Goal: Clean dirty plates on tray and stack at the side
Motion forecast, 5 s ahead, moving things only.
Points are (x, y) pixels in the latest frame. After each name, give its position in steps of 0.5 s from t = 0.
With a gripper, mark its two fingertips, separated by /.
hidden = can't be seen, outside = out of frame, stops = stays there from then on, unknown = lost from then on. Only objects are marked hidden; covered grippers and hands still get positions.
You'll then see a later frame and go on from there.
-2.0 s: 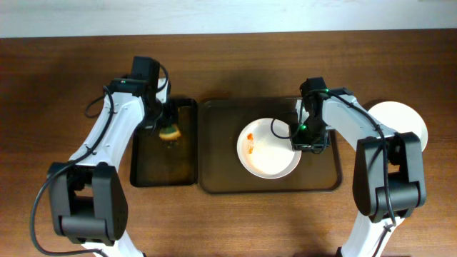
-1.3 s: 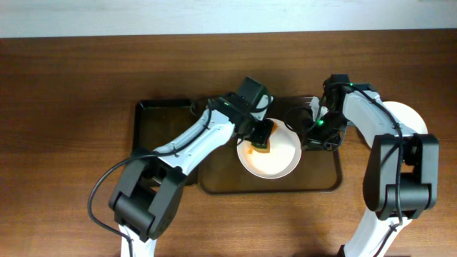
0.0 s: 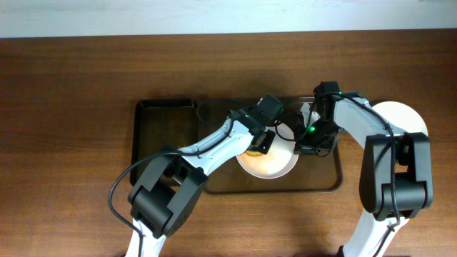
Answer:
yellow and green sponge: (258, 143) (256, 129) (243, 106) (259, 116) (254, 123) (228, 128) (197, 133) (166, 138) (160, 138) stops
white plate: (267, 149) (265, 144) (265, 151) (265, 151) (264, 151) (262, 149) (258, 146) (254, 143) (246, 126) (257, 109) (341, 102)
robot's left gripper: (258, 137)/(258, 137) (250, 117)/(250, 117) (245, 102)/(245, 102) (274, 113)/(274, 113) (249, 115)/(249, 115) (201, 117)/(201, 117) (158, 126)/(158, 126) (158, 132)/(158, 132) (158, 132)/(158, 132) (158, 132)/(158, 132) (147, 133)/(170, 131)
robot's right gripper: (295, 153)/(295, 153) (293, 152)/(293, 152) (294, 154)/(294, 154) (294, 154)/(294, 154) (294, 154)/(294, 154) (292, 155)/(298, 156) (292, 156)/(293, 156) (285, 140)/(285, 140) (276, 116)/(276, 116) (257, 107)/(257, 107) (333, 100)/(333, 100)

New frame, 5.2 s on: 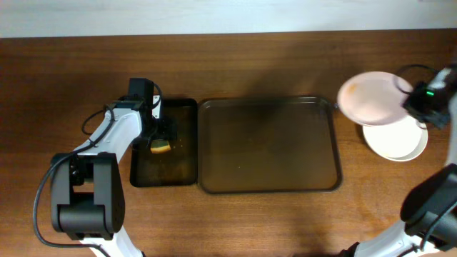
white plate: (375, 99) (400, 115) (396, 130) stops
robot's left gripper: (145, 133)/(172, 131) (143, 134)/(173, 131) (132, 118)/(166, 115) (132, 118)/(166, 115) (132, 118)/(166, 115) (132, 118)/(166, 114) (132, 118)/(166, 114) (90, 116)/(137, 111) (99, 155)/(142, 153) (116, 164)/(154, 162) (116, 164)/(154, 162)
robot's right gripper: (408, 110)/(408, 111) (423, 143)/(428, 151) (340, 96)/(369, 109) (318, 91)/(350, 98) (367, 152)/(426, 143) (319, 161)/(357, 157) stops

